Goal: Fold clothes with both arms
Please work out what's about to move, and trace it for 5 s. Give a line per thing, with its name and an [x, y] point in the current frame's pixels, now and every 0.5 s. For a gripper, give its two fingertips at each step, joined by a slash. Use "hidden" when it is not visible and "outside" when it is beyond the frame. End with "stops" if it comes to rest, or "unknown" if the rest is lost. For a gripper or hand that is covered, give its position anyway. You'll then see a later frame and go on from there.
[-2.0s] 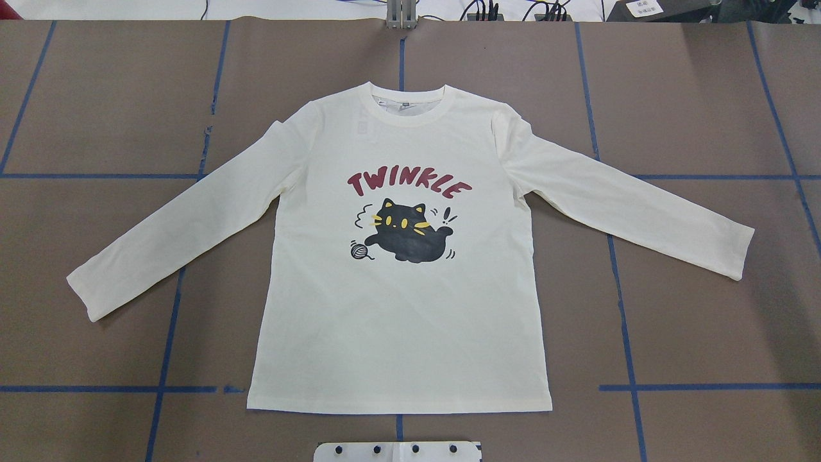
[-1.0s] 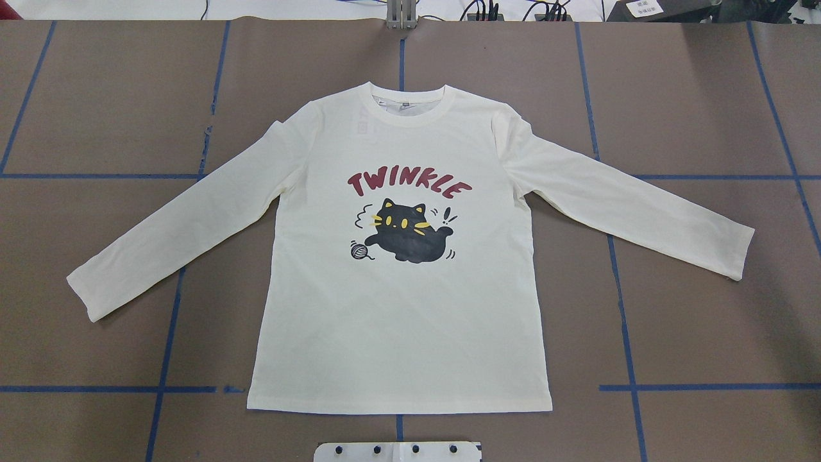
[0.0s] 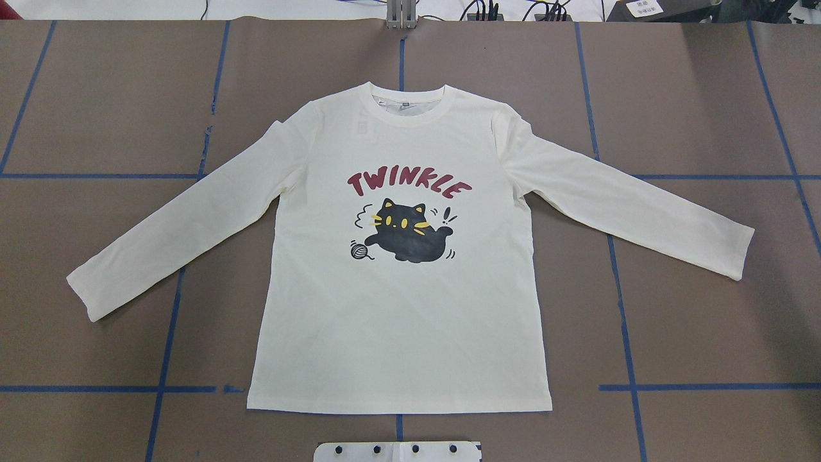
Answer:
robot's right gripper: outside [795, 187]/outside [750, 218]/[779, 217] [739, 228]/[762, 227] [739, 230]/[761, 228] [738, 231]/[759, 229] [737, 228]/[751, 227] [742, 223]/[742, 223] [738, 214]/[738, 214] [720, 185]/[720, 185] [645, 118]/[646, 118]

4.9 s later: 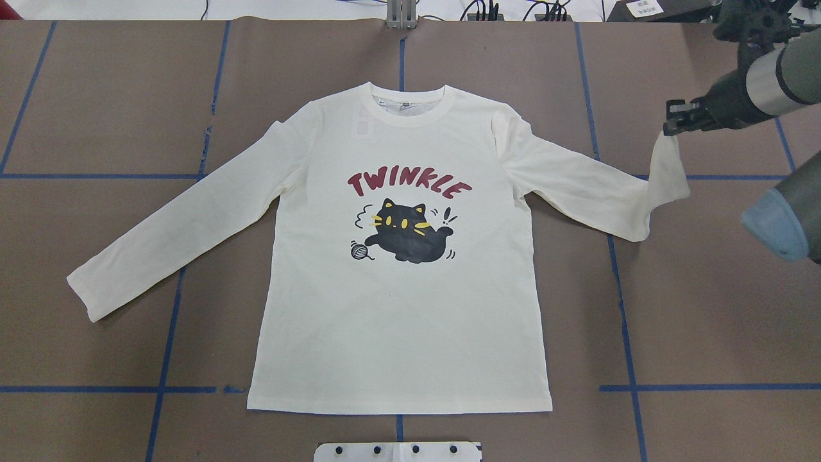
white long-sleeve shirt: [399, 246] [388, 247] [378, 249] stops
robot's left gripper: outside outside outside outside outside outside outside outside [32, 229]/[70, 252] [63, 280]/[99, 308] [75, 299]/[106, 323]
robot's right gripper: [664, 132]/[665, 132] [550, 78]/[550, 78] [410, 66]/[410, 66] [333, 120]/[333, 120] [299, 132]/[299, 132] [272, 115]/[309, 122] [321, 53]/[375, 62] [464, 45]/[519, 45] [606, 66]/[657, 55] [682, 88]/[731, 74] [692, 96]/[742, 81]

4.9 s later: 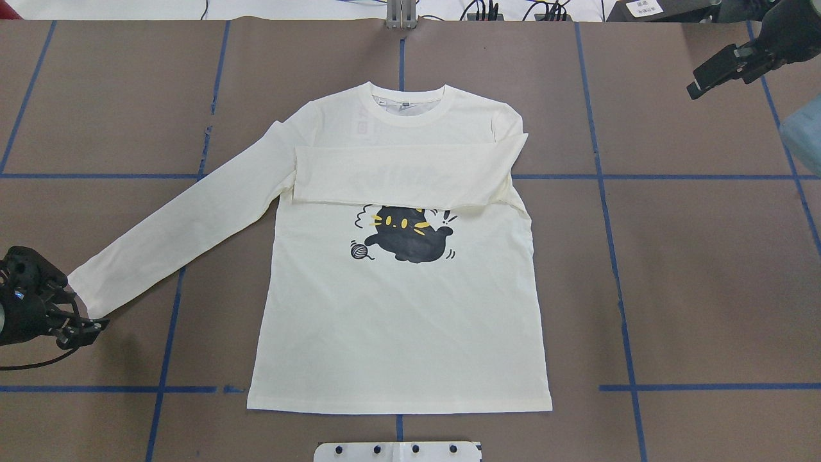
white long-sleeve shirt: [376, 253] [376, 253] [376, 253] [381, 252] [390, 252] [397, 252] [402, 255] stops
robot's left gripper: [74, 297]/[106, 323] [86, 305]/[101, 317] [97, 305]/[97, 306] [123, 251]/[123, 251] [201, 151]/[202, 151] [315, 78]/[316, 78] [448, 88]/[448, 88] [489, 136]/[489, 137] [496, 146]/[520, 149] [450, 140]/[502, 151] [357, 150]/[406, 172]
robot's right gripper: [691, 95]/[740, 80] [695, 98]/[744, 83] [696, 98]/[745, 84] [702, 103]/[752, 89] [708, 102]/[758, 89] [716, 98]/[767, 85] [722, 95]/[773, 83] [723, 95]/[775, 83] [721, 94]/[773, 82] [699, 97]/[750, 85] [622, 129]/[672, 127]

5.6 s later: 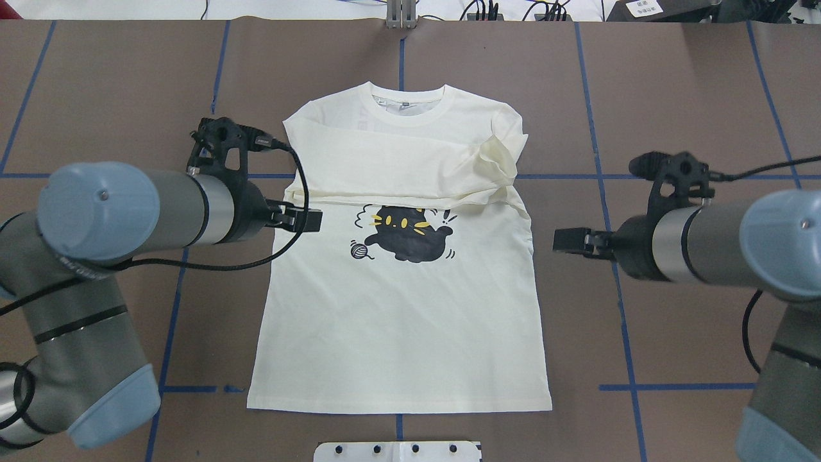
robot's left gripper: [269, 203]/[319, 216] [250, 301]/[297, 301] [244, 369]/[270, 362] [244, 398]/[267, 393] [245, 405]/[266, 401] [248, 406]/[264, 402] [252, 405]/[258, 404] [252, 405]/[253, 405] [259, 404]/[260, 404] stops
robot's right gripper: [558, 241]/[611, 250] [540, 316]/[590, 333] [557, 340]/[602, 360] [557, 344]/[602, 364] [557, 343]/[602, 364] [557, 342]/[603, 362] [557, 342]/[603, 362] [558, 344]/[602, 365] [554, 361]/[588, 383] [537, 392]/[572, 413] [526, 397]/[560, 416]

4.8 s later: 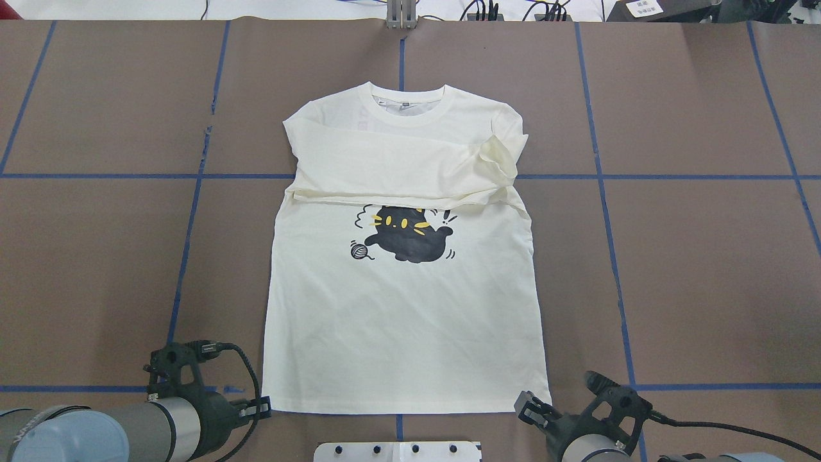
white long-sleeve shirt: [403, 257] [403, 257] [403, 257] [403, 257] [403, 257] [403, 272] [394, 307] [386, 289] [388, 251] [388, 239] [389, 237]
robot's left gripper: [265, 404]/[266, 404] [265, 405]/[266, 404] [265, 405]/[266, 405] [265, 405]/[266, 405] [266, 405]/[266, 405] [263, 412]/[264, 412] [204, 460]/[205, 460] [198, 381]/[199, 381] [228, 239]/[228, 239] [235, 178]/[236, 178] [253, 176]/[254, 176]
robot's right gripper: [528, 397]/[562, 417] [528, 395]/[559, 412] [531, 394]/[561, 410] [533, 396]/[559, 409] [545, 398]/[546, 399] [551, 390]/[552, 390] [587, 408]/[588, 409] [566, 347]/[568, 347] [532, 232]/[533, 233] [517, 167]/[518, 167] [513, 152]/[514, 152]

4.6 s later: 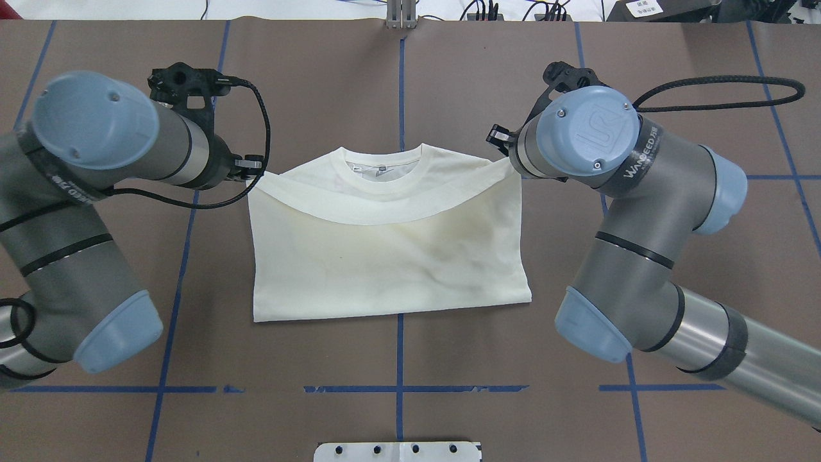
robot's left gripper: [243, 175]/[244, 175] [254, 178]/[255, 178] [253, 181]/[254, 181] [252, 180]/[257, 181] [235, 181]/[274, 187] [223, 250]/[267, 251] [251, 297]/[276, 296] [254, 307]/[278, 306] [256, 311]/[279, 310] [261, 310]/[262, 310] [228, 279]/[228, 279]
robot's right gripper: [516, 159]/[517, 159] [512, 154]/[513, 154] [513, 157]/[514, 158] [510, 158]/[515, 161] [498, 148]/[533, 157] [505, 146]/[553, 155] stops

